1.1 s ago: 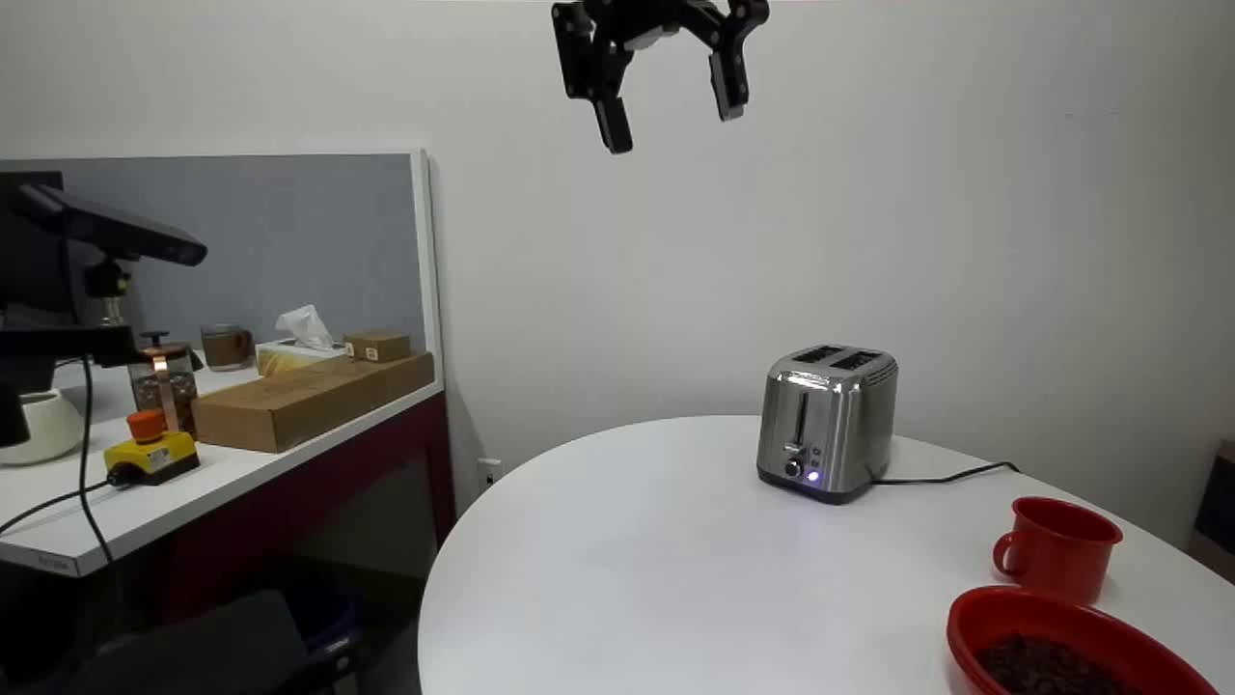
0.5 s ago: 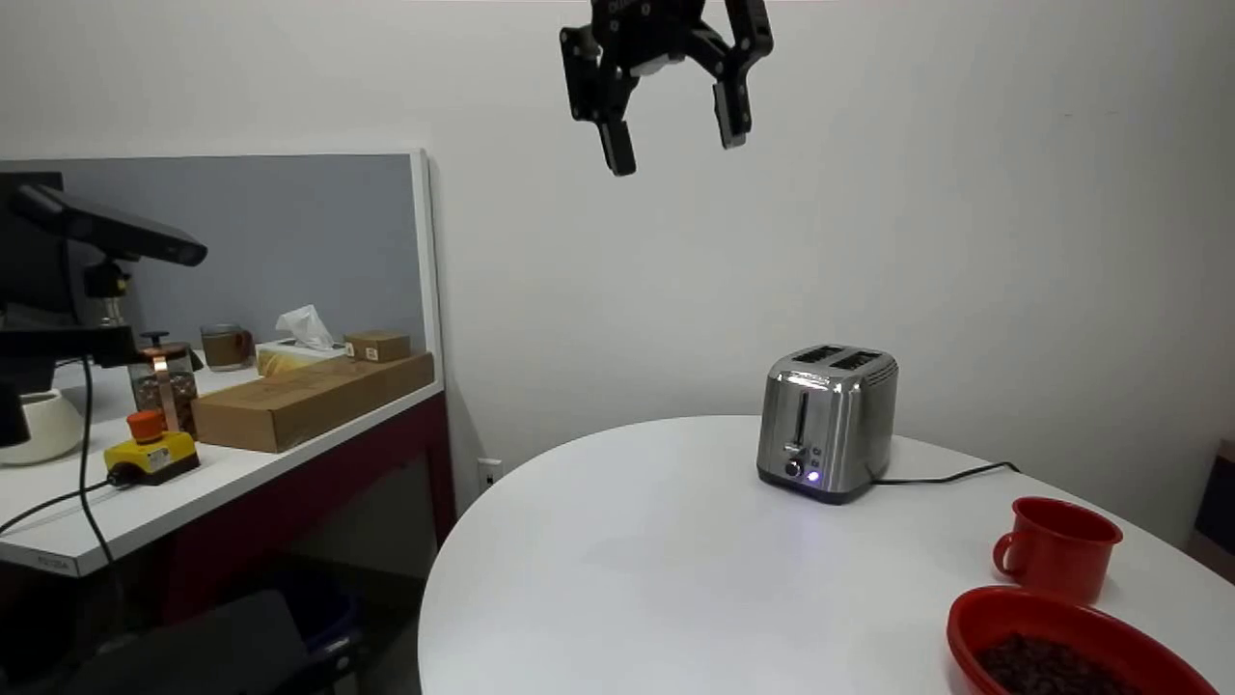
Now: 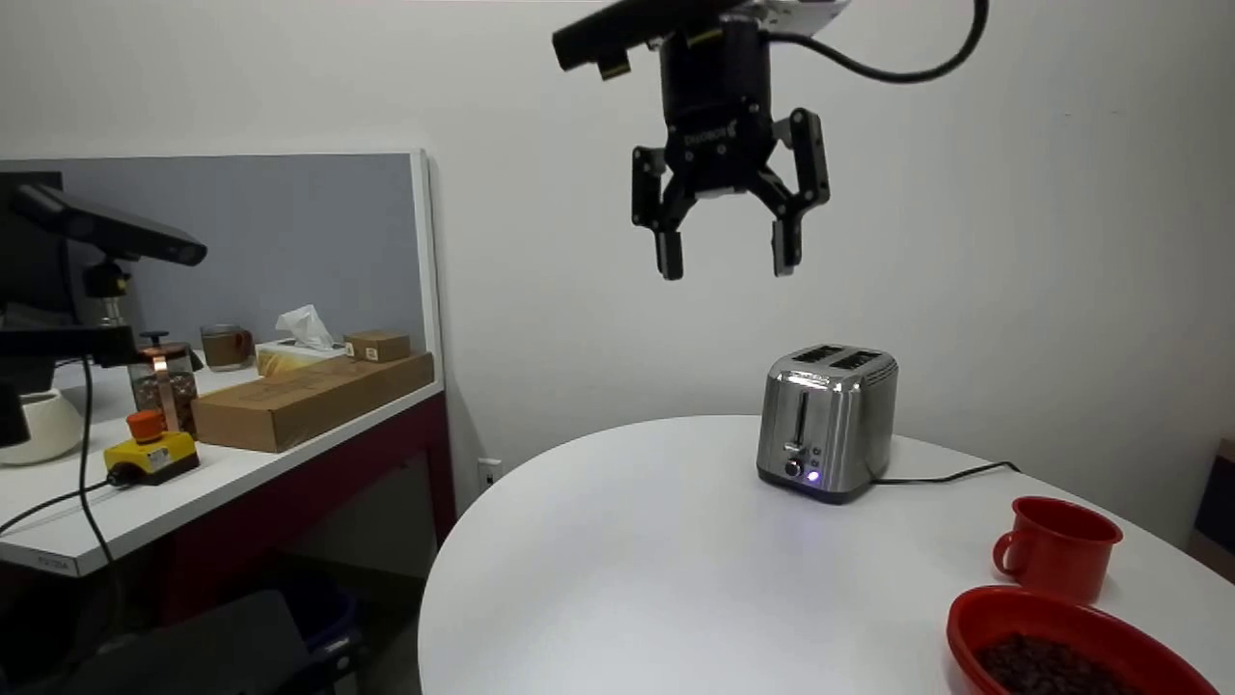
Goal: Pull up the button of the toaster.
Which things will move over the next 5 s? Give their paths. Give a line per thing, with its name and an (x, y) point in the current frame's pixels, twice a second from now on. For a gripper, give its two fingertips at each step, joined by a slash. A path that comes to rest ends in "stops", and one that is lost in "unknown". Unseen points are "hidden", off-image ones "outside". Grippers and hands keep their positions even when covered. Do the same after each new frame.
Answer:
gripper: (778, 277)/(676, 280) (849, 380)/(753, 376) (882, 427)/(794, 428) (892, 430)/(813, 435) (889, 441)/(816, 446) (889, 461)/(817, 465) (887, 477)/(817, 479) (881, 482)/(814, 484) (883, 478)/(818, 481) (870, 487)/(806, 485) (850, 446)/(787, 437)

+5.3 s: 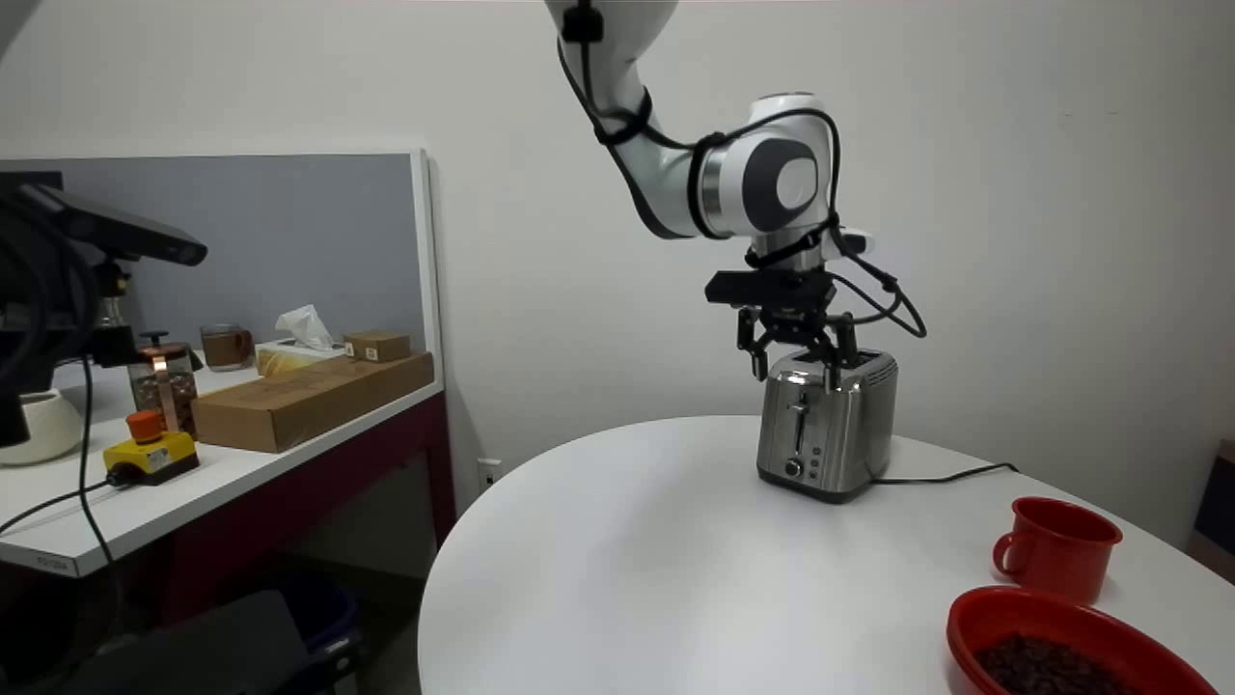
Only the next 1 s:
gripper: (829, 394)/(767, 382) (783, 334)/(719, 319) (752, 297)/(679, 284)

